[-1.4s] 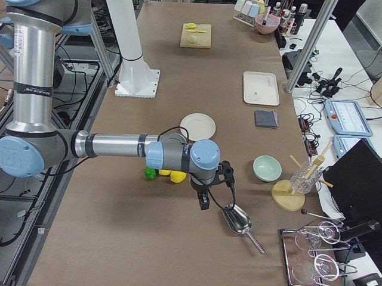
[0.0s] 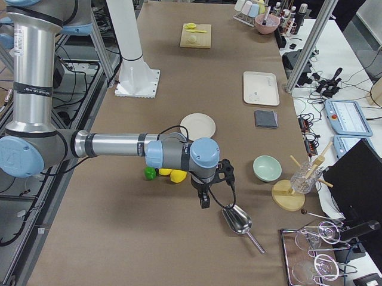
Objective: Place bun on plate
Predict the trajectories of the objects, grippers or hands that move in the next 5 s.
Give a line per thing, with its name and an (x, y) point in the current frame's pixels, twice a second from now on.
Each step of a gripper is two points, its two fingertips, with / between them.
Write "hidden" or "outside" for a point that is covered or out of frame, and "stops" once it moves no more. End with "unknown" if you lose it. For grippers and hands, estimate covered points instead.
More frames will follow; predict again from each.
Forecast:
robot's right gripper: (198, 182)/(203, 203) (198, 182)/(202, 203) (198, 182)/(202, 203) (198, 181)/(203, 203) (200, 179)/(205, 200) (204, 157)/(208, 177) (210, 135)/(213, 152) (208, 138)/(210, 152) (204, 135)/(206, 147) (203, 137)/(205, 147) (201, 138)/(203, 145)

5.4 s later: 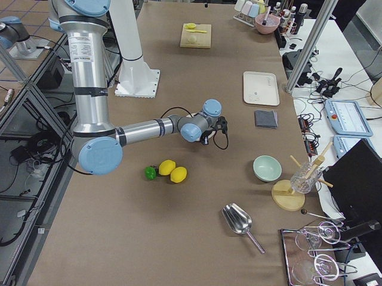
round cream plate: (198, 126) (200, 108) (202, 90) (201, 85) (200, 84) stops
pale bun: (192, 39) (192, 39) (192, 39) (192, 39) (192, 39) (192, 39) (193, 43) (194, 49) (195, 55) (198, 66) (199, 75)
robot's left gripper: (209, 2)/(206, 6) (208, 4)/(207, 8) (205, 15)/(206, 19) (198, 26)/(198, 31) (193, 34)/(192, 38) (191, 36)/(190, 41) (191, 40)/(190, 42) (193, 42)/(192, 43) (193, 56)/(193, 58) (195, 71)/(196, 73) (197, 76)/(197, 78)
robot's right gripper: (201, 140)/(201, 141) (206, 124)/(206, 125) (203, 100)/(203, 100) (198, 93)/(198, 93) (197, 93)/(197, 94) (197, 89)/(196, 96) (197, 80)/(196, 92) (202, 77)/(200, 89) (212, 89)/(209, 103) (217, 104)/(216, 120) (218, 115)/(218, 131)

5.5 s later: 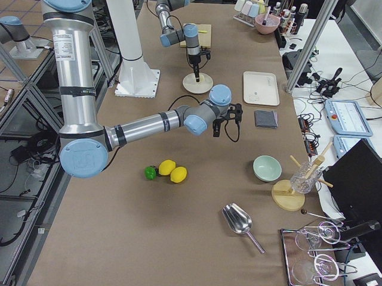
robot's left gripper: (197, 79)/(197, 82) (195, 81)/(195, 85) (197, 73)/(197, 79) (202, 50)/(200, 55) (214, 24)/(209, 29) outside/(214, 4) outside outside outside stops
robot's right gripper: (216, 117)/(216, 134) (215, 118)/(214, 135) (215, 122)/(214, 138) (215, 137)/(215, 154) (215, 157)/(217, 176) (215, 164)/(218, 183) (214, 165)/(217, 184) stops

